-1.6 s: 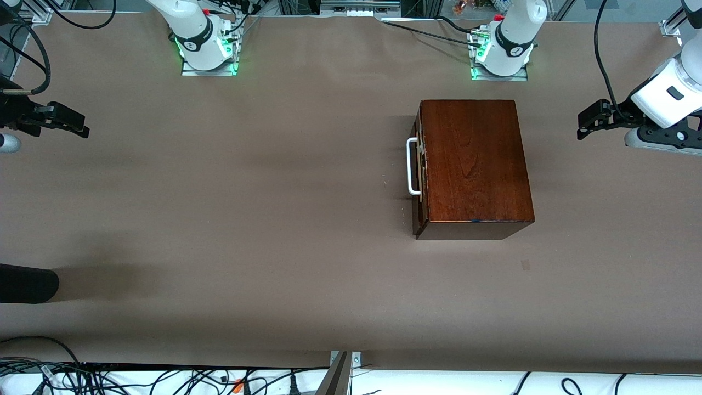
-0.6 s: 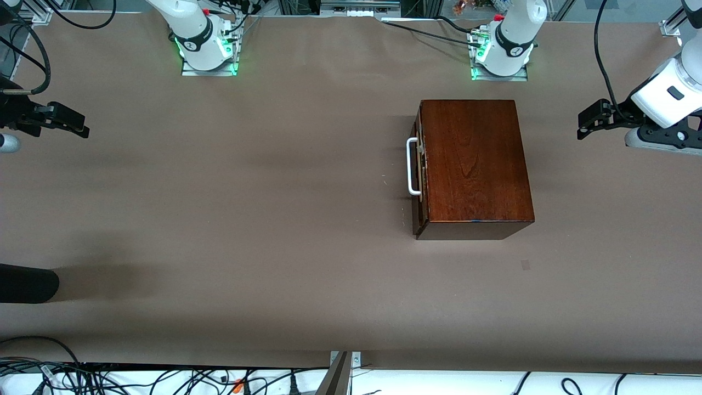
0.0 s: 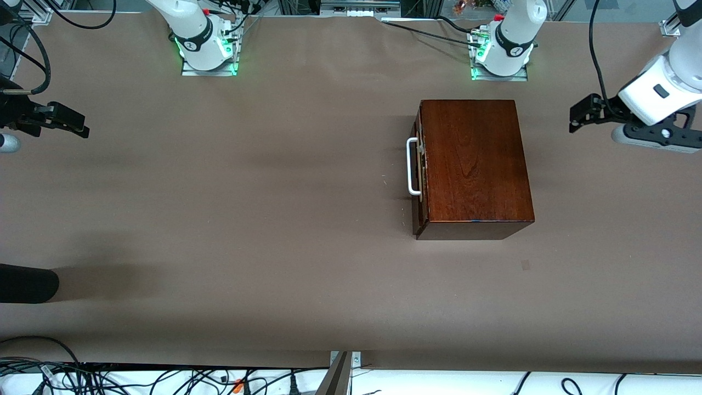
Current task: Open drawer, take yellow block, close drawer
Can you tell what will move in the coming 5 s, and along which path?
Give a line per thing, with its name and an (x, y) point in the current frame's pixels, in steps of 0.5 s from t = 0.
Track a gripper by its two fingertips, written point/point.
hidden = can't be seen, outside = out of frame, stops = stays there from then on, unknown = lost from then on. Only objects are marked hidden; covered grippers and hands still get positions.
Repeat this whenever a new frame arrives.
wooden drawer with white handle: (458, 168) (458, 168) (458, 168) (458, 168) (458, 168) (458, 168) (458, 168) (458, 168) (457, 168) (453, 168) (441, 168)
robot's left gripper: (572, 128)/(617, 136) (533, 115)/(575, 126) (452, 132)/(491, 141) (413, 139)/(448, 147) (379, 144)/(412, 149) (382, 153)/(413, 158) (385, 157)/(416, 163) (383, 158)/(413, 164) (379, 159)/(409, 164) (376, 160)/(406, 164) (362, 160)/(392, 164)

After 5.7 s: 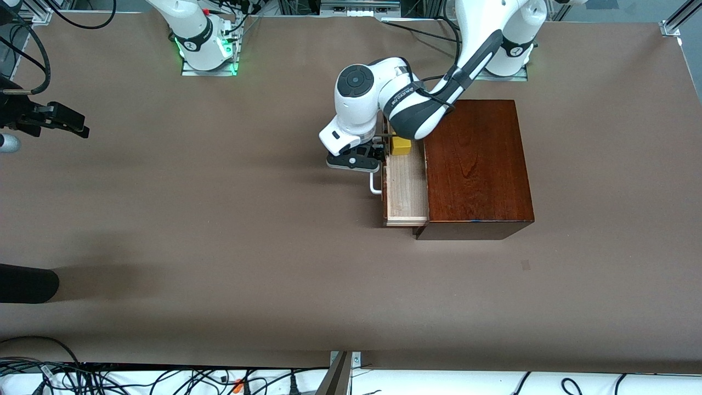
wooden drawer with white handle: (420, 168) (410, 168) (407, 168) stops
yellow block: (401, 144) (391, 144) (387, 144) stops
robot's left gripper: (342, 159)/(372, 163) (331, 159)/(361, 162) (326, 157)/(357, 161) (327, 148)/(358, 152) (355, 140)/(390, 144) (441, 152)/(482, 161) (501, 150)/(543, 166) (553, 134)/(596, 151) (584, 124)/(630, 137) (584, 121)/(630, 132) (583, 121)/(629, 131)
robot's right gripper: (41, 132)/(85, 134) (41, 132)/(85, 134) (41, 132)/(85, 134) (41, 132)/(85, 134) (47, 133)/(91, 133) (106, 121)/(144, 131) (241, 93)/(267, 119) (347, 99)/(354, 129) (385, 119)/(385, 149) (385, 126)/(385, 155) (383, 128)/(384, 156)

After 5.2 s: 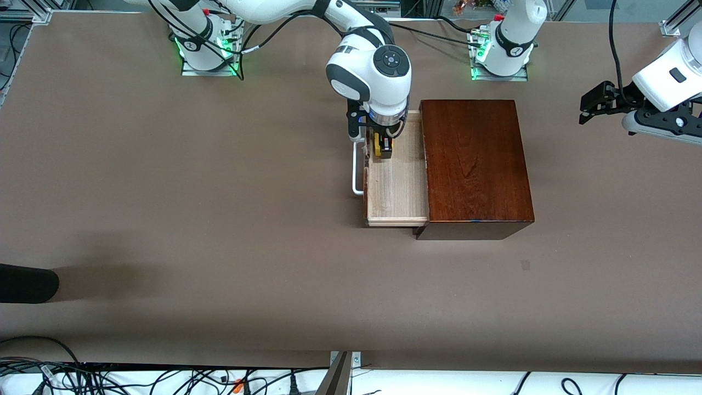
yellow block: (383, 144) (350, 143) (301, 143) (225, 152) (124, 173) (90, 192) (100, 210) (115, 221) (120, 229) (121, 234) (122, 235)
robot's left gripper: (583, 120)/(629, 130) (583, 120)/(629, 129) (582, 117)/(628, 126) (575, 114)/(621, 123) (570, 112)/(616, 122) (567, 108)/(613, 119) (484, 100)/(518, 120) (401, 104)/(420, 135) (358, 115)/(361, 146) (346, 136)/(342, 163) (348, 155)/(343, 180)
robot's right gripper: (382, 132)/(384, 155) (386, 129)/(387, 146) (349, 113)/(355, 133) (211, 147)/(226, 164) (110, 169)/(130, 177) (78, 189)/(98, 192) (92, 208)/(109, 208) (106, 220)/(123, 220) (111, 229)/(128, 229) (112, 236)/(129, 235) (95, 238)/(125, 236)

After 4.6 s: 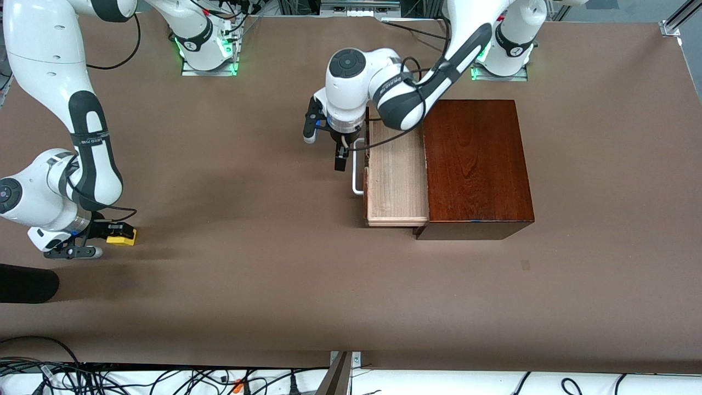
wooden drawer with white handle: (404, 168) (404, 168) (406, 168) (424, 168) (440, 168) (451, 168) stops
robot's left gripper: (346, 143)/(341, 169) (348, 156)/(343, 181) (351, 153)/(345, 178) (368, 155)/(363, 182) (385, 163)/(381, 190) (396, 166)/(392, 194) (401, 165)/(398, 194) (409, 159)/(407, 189) (400, 151)/(406, 186) (477, 152)/(504, 182) (533, 155)/(574, 175)
robot's right gripper: (109, 236)/(130, 236) (85, 235)/(116, 233) (50, 201)/(84, 199) (47, 157)/(85, 159) (53, 137)/(94, 137) (54, 132)/(96, 135) (58, 133)/(100, 135) (54, 132)/(96, 135) stops

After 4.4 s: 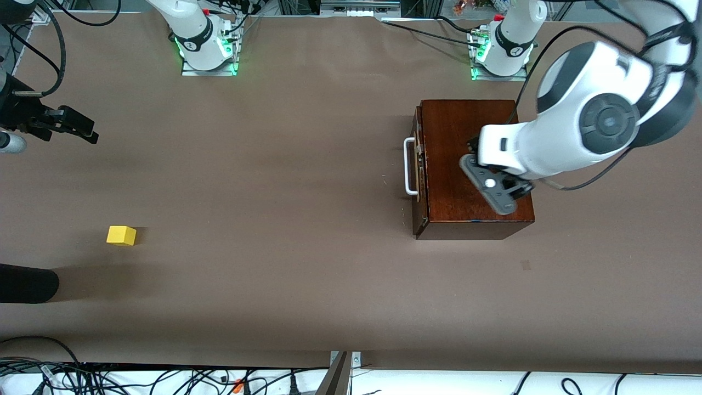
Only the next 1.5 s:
robot's left gripper: (469, 156)/(493, 188) (514, 155)/(551, 177) (567, 157)/(615, 166) (573, 146)/(618, 150)

